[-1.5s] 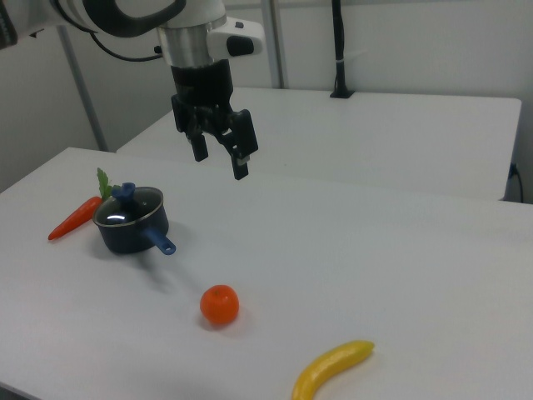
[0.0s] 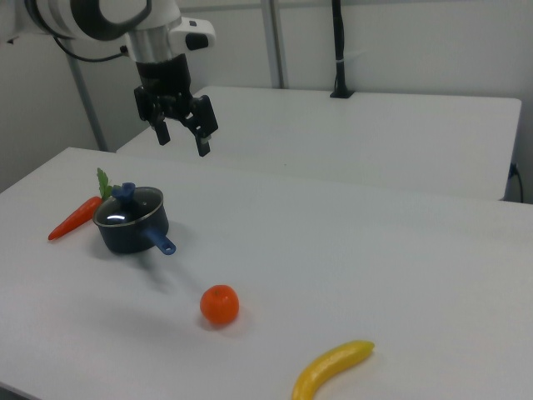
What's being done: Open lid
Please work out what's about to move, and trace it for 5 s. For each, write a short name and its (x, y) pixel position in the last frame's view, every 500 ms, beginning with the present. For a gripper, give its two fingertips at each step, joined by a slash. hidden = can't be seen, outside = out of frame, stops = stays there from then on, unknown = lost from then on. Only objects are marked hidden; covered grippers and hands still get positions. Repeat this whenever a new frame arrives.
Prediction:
glass lid with blue knob: (128, 205) (128, 205) (128, 205) (128, 205) (128, 205) (128, 205) (128, 205) (128, 205) (130, 200) (132, 191) (139, 186)
gripper: (204, 154)/(168, 144) (173, 152)/(148, 137) (133, 180)/(110, 165) (128, 196)/(110, 181) (131, 194)/(115, 181) (132, 197)/(118, 186) (131, 196)/(119, 187) (130, 198)/(116, 186) (126, 200)/(115, 191) (129, 196)/(118, 188) (134, 177)/(123, 168)

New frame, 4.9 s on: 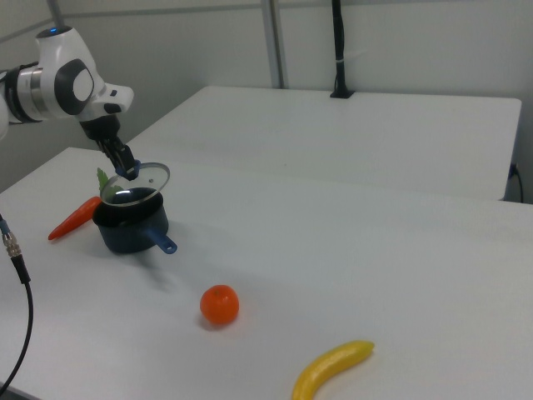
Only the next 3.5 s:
glass lid with blue knob: (135, 183) (173, 203) (212, 224) (251, 244) (252, 247) stops
gripper: (132, 178)/(121, 169) (191, 182)/(179, 173) (244, 220)/(231, 209) (253, 240)/(241, 228) (253, 243)/(241, 231) (254, 247)/(240, 232) (244, 207)/(223, 190) (183, 166)/(155, 152)

